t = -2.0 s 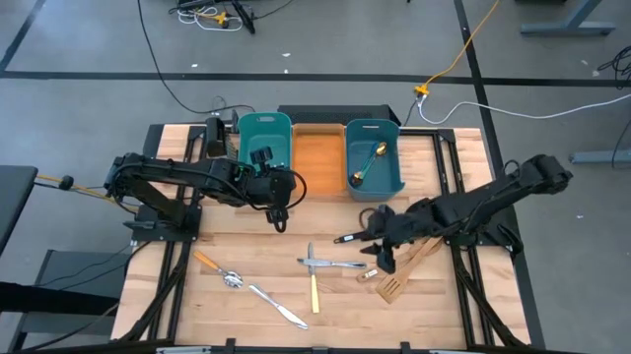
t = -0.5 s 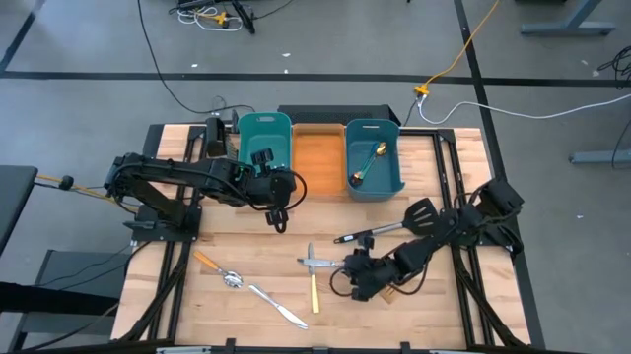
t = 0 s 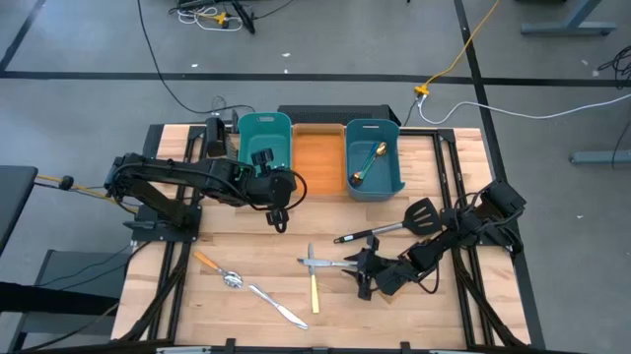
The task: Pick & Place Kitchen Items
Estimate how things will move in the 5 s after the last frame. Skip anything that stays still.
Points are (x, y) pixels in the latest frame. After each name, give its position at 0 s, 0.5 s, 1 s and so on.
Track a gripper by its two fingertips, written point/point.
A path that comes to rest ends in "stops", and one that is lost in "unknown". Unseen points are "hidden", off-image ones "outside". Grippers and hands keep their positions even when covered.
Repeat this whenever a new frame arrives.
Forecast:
robot's left gripper: (289, 181)/(289, 185) (291, 181)/(292, 185) (291, 181)/(292, 185) (292, 184)/(293, 189) (297, 206)/(298, 210) (301, 226)/(302, 230) (303, 248)/(302, 252) (300, 255)/(299, 258) (302, 248)/(300, 258) (303, 254)/(301, 264) (303, 258)/(302, 262)

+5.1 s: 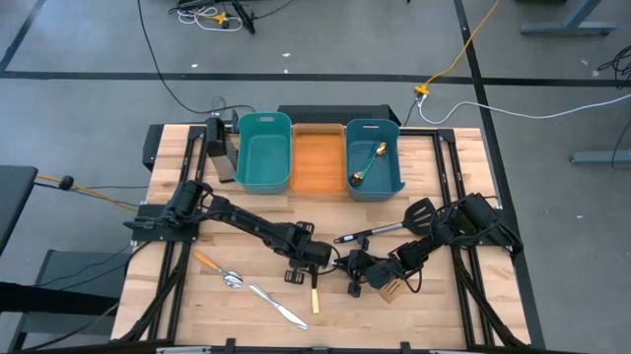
silver table knife: (334, 262) (334, 262) (334, 262) (334, 261) (334, 260) (334, 258) (333, 257) (332, 253) (330, 250) stops
robot's left gripper: (303, 257)/(302, 261) (305, 256)/(304, 260) (305, 256)/(305, 256) (308, 254)/(308, 254) (309, 251)/(309, 251) (305, 248)/(305, 248) (305, 243)/(305, 243) (305, 243)/(305, 243) (306, 243)/(306, 243) (308, 242)/(308, 242) (307, 236)/(307, 238)
robot's right gripper: (337, 267)/(337, 264) (334, 268)/(335, 265) (333, 267)/(333, 267) (333, 266)/(333, 266) (331, 267)/(331, 266) (329, 265)/(329, 265) (331, 264)/(331, 263) (331, 250)/(332, 246) (325, 253)/(327, 241) (328, 248)/(329, 246) (327, 247)/(327, 245)

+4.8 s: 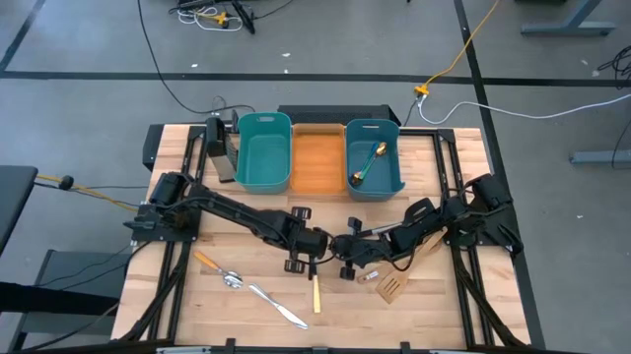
silver table knife: (330, 249) (331, 236) (331, 209) (328, 171) (323, 147) (321, 145) (320, 147) (321, 158) stops
robot's left gripper: (309, 241)/(309, 241) (305, 219)/(305, 220) (282, 193)/(283, 195) (260, 181)/(260, 183) (233, 173)/(234, 175) (229, 169)/(230, 171) (229, 170)/(230, 172) (229, 170)/(230, 172) (230, 175)/(231, 177) (249, 222)/(249, 224) (260, 267)/(259, 269)
robot's right gripper: (327, 248)/(328, 246) (325, 244)/(326, 243) (328, 209)/(329, 208) (325, 171)/(326, 170) (322, 147)/(323, 146) (318, 144)/(319, 143) (314, 147)/(315, 146) (314, 147)/(318, 145) (304, 150)/(307, 148) (299, 162)/(301, 157) (308, 178)/(309, 173)

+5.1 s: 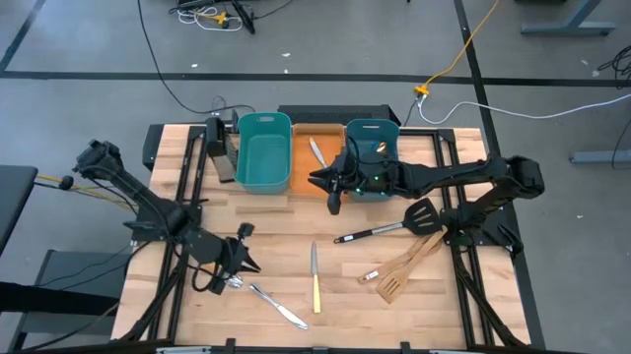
robot's left gripper: (261, 271)/(260, 273) (255, 283)/(254, 284) (254, 277)/(250, 285) (258, 280)/(253, 290) (259, 288)/(253, 298) (260, 286)/(255, 296) (263, 287)/(257, 297) (263, 286)/(259, 296) stops
robot's right gripper: (308, 180)/(310, 175) (308, 190)/(309, 185) (308, 203)/(309, 198) (312, 225)/(313, 219) (312, 236)/(313, 230) (309, 246)/(310, 240) (309, 271)/(310, 265) (304, 301)/(304, 295) (297, 320)/(298, 314) stops

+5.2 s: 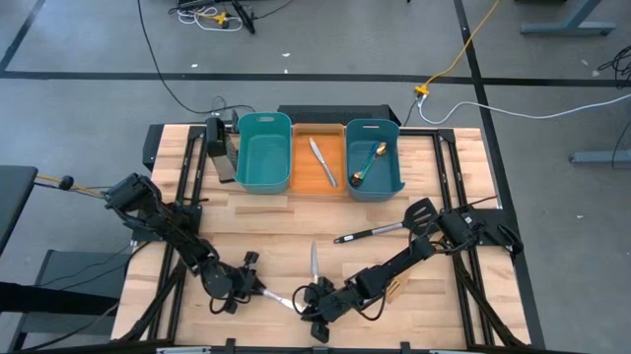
robot's left gripper: (265, 283)/(263, 290) (265, 282)/(264, 287) (265, 284)/(263, 288) (265, 285)/(264, 289) (269, 284)/(267, 288) (271, 286)/(271, 287) (273, 288)/(269, 297) (276, 290)/(273, 298) (276, 289)/(275, 298) (277, 286)/(276, 294) (278, 287)/(278, 289)
robot's right gripper: (301, 320)/(302, 315) (300, 312)/(301, 306) (300, 305)/(301, 299) (303, 304)/(304, 298) (308, 303)/(309, 297) (308, 302)/(309, 296) (307, 301)/(309, 295) (307, 299)/(308, 294) (307, 298)/(308, 293) (305, 299)/(307, 293) (308, 307)/(309, 298)

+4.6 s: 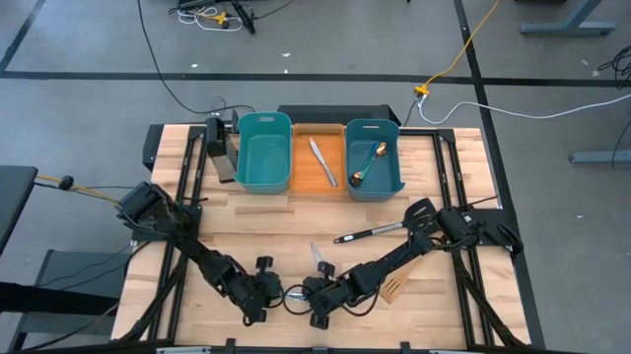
silver table knife: (286, 295) (286, 294) (287, 293) (287, 292) (288, 291) (290, 289) (290, 289) (290, 288) (292, 286) (298, 278) (306, 261)
robot's left gripper: (277, 287)/(276, 294) (279, 286)/(278, 289) (280, 288)/(279, 290) (281, 288)/(281, 291) (283, 288)/(283, 290) (285, 285)/(285, 288) (285, 287)/(285, 289) (286, 287)/(285, 289) (290, 293)/(290, 293) (290, 296)/(290, 296) (289, 291)/(289, 291)
robot's right gripper: (305, 301)/(306, 295) (309, 310)/(310, 298) (314, 300)/(316, 289) (319, 300)/(321, 290) (322, 306)/(324, 295) (321, 302)/(322, 291) (318, 297)/(320, 286) (317, 291)/(319, 280) (318, 291)/(320, 281) (320, 285)/(320, 284) (322, 267)/(322, 266)

